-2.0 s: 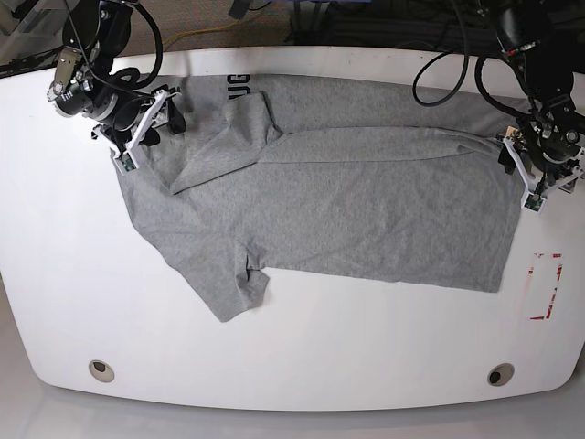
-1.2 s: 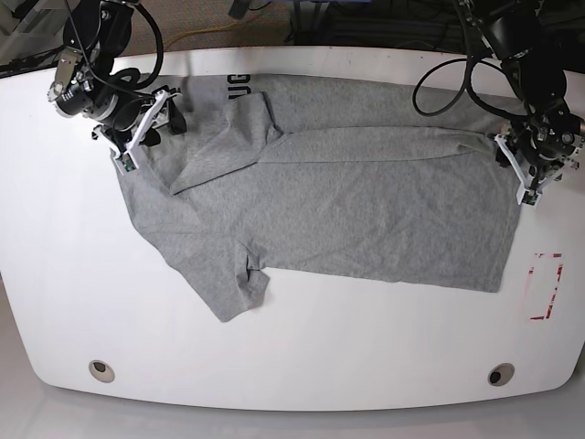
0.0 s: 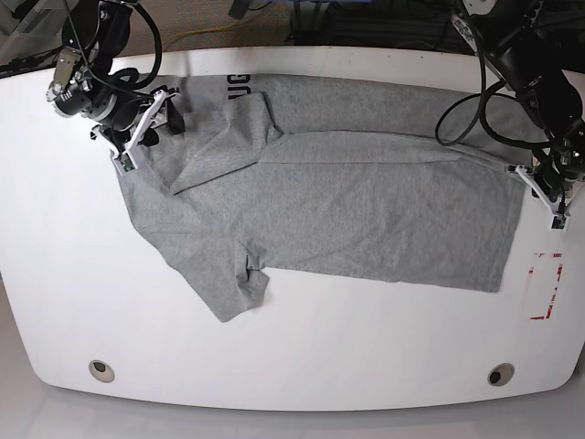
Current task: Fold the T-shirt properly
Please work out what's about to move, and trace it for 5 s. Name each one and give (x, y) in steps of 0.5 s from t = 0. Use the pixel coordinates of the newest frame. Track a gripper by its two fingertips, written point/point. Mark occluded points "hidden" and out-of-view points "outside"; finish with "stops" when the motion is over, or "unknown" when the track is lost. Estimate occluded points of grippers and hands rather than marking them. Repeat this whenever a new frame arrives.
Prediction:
robot's left gripper: (541, 199)/(539, 199) (549, 198)/(548, 198) (559, 208)/(532, 204) (540, 176)/(510, 164) (532, 164)/(502, 152) (529, 158)/(500, 147) (529, 158)/(500, 146) (528, 154)/(500, 143) (529, 155)/(500, 143) (528, 165)/(499, 153) (525, 155)/(496, 143)
robot's right gripper: (179, 132)/(157, 140) (178, 132)/(156, 140) (167, 136)/(144, 144) (185, 121)/(164, 128) (215, 124)/(195, 130) (200, 145)/(197, 146) (170, 177)/(169, 177) (147, 156)/(145, 157) (119, 151)/(90, 152) (194, 131)/(163, 143) (161, 195)/(128, 204)

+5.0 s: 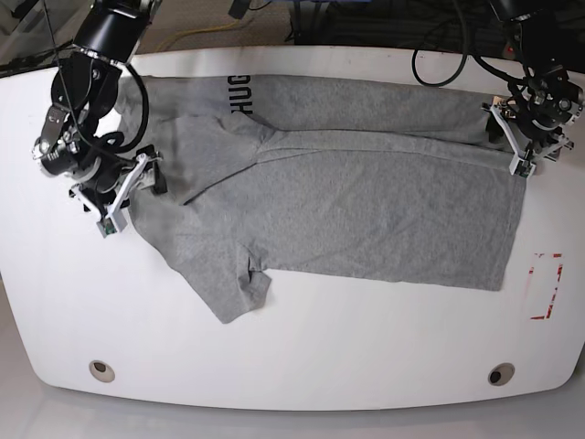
grey T-shirt: (319, 182) (319, 179) (323, 167) (327, 159) (329, 158) (329, 158) (329, 158) (329, 158) (328, 160) (325, 164) (320, 176)
robot's left gripper: (525, 155)/(496, 143) (519, 133)/(490, 123) (520, 102)/(491, 91) (535, 119)/(505, 105) (552, 176)/(520, 164) (563, 199)/(527, 190) (557, 221)/(521, 218) (533, 233)/(499, 232) (542, 232)/(509, 232) (525, 238)/(508, 239) (503, 257)/(502, 257)
robot's right gripper: (161, 195)/(128, 204) (141, 221)/(110, 226) (146, 233)/(117, 235) (153, 248)/(125, 247) (191, 257)/(164, 255) (228, 256)/(201, 259) (211, 254)/(210, 254) (211, 254)/(210, 254) (210, 253)/(209, 253) (206, 254)/(205, 254) (183, 282)/(182, 282)

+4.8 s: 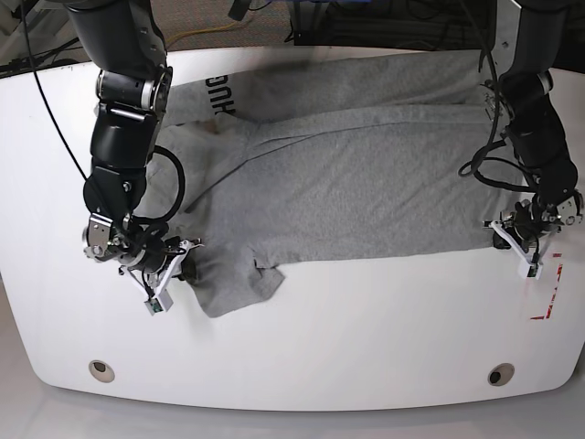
grey T-shirt: (324, 166) (316, 185) (313, 176) (320, 154) (321, 148) (321, 143) (320, 144) (315, 158) (309, 169) stops
robot's left gripper: (502, 248)/(500, 248) (503, 275)/(502, 275) (520, 247)/(519, 247) (536, 190)/(534, 190) (524, 124)/(523, 123) (531, 127)/(495, 106) (535, 146)/(499, 125) (513, 144)/(486, 125) (499, 195)/(473, 177) (546, 204)/(507, 198) (525, 184)/(491, 185)
robot's right gripper: (190, 272)/(189, 273) (164, 287)/(163, 288) (148, 259)/(147, 260) (130, 219)/(129, 219) (136, 178)/(135, 178) (132, 158)/(93, 170) (160, 182)/(120, 195) (183, 167)/(158, 172) (154, 161)/(129, 165) stops

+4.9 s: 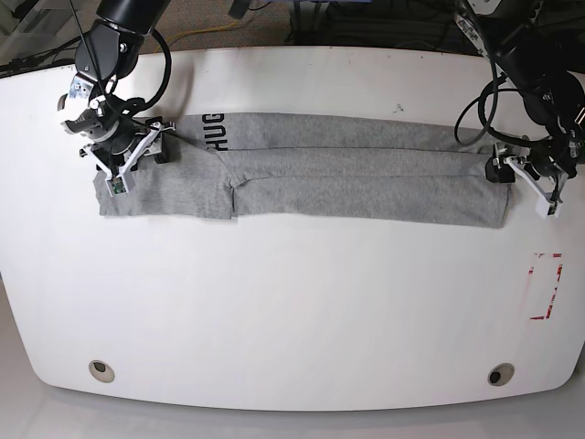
grey T-shirt: (307, 169) (305, 169) (303, 169) (273, 171) (244, 173) (234, 174) (231, 172) stops
robot's left gripper: (527, 182)/(494, 183) (516, 189)/(484, 192) (486, 187)/(483, 187) (432, 185)/(429, 182) (340, 204)/(337, 201) (306, 201)/(304, 197) (282, 229)/(259, 197) (319, 235)/(298, 199) (339, 197)/(339, 196) (283, 180)/(282, 179) (279, 205)/(279, 204)
robot's right gripper: (159, 162)/(134, 166) (158, 162)/(132, 166) (158, 162)/(132, 166) (159, 163)/(133, 167) (159, 162)/(133, 166) (158, 162)/(133, 166) (158, 163)/(133, 167) (158, 173)/(132, 177) (162, 174)/(137, 178) stops

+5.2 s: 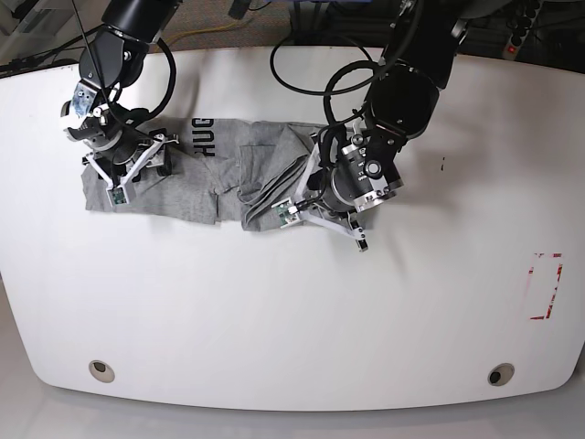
grey T-shirt: (229, 172) (229, 172) (229, 172) (229, 171) (230, 170) (233, 169) (239, 170) (245, 172) (241, 174) (256, 187) (286, 185)
robot's left gripper: (313, 209)/(312, 209) (290, 176)/(290, 175) (225, 162)/(225, 161) (329, 213)/(328, 212) (359, 185)/(358, 184) (369, 185)/(368, 184) (378, 185)/(377, 184) (384, 185)/(384, 185) (375, 186)/(374, 185) (362, 178)/(361, 177) (361, 178)/(361, 177)
robot's right gripper: (165, 174)/(139, 178) (168, 174)/(142, 177) (168, 174)/(142, 177) (149, 200)/(120, 204) (90, 214)/(55, 203) (87, 178)/(61, 163) (128, 183)/(104, 168) (134, 179)/(131, 178) (117, 195)/(114, 194) (174, 221)/(171, 222) (257, 214)/(254, 216)

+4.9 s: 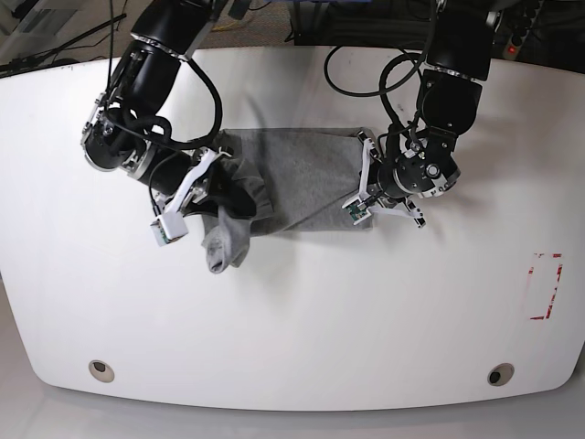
grey T-shirt: (286, 186) (287, 185) (288, 183) (295, 180) (297, 180) (297, 180) (297, 180) (304, 177) (323, 158) stops
robot's left gripper: (361, 178)/(361, 177) (361, 178)/(361, 178) (355, 181)/(354, 180) (368, 191)/(367, 191) (432, 207)/(431, 206) (493, 178)/(492, 178) (488, 178)/(487, 178) (488, 177)/(487, 176) (488, 173)/(487, 172) stops
robot's right gripper: (247, 215)/(244, 217) (306, 214)/(303, 216) (327, 204)/(309, 214) (302, 205)/(267, 229) (318, 162)/(287, 193) (296, 169)/(268, 195) (303, 179)/(291, 190) (329, 172)/(327, 175) (368, 126)/(350, 155) (371, 136)/(353, 166) (372, 141)/(354, 169)

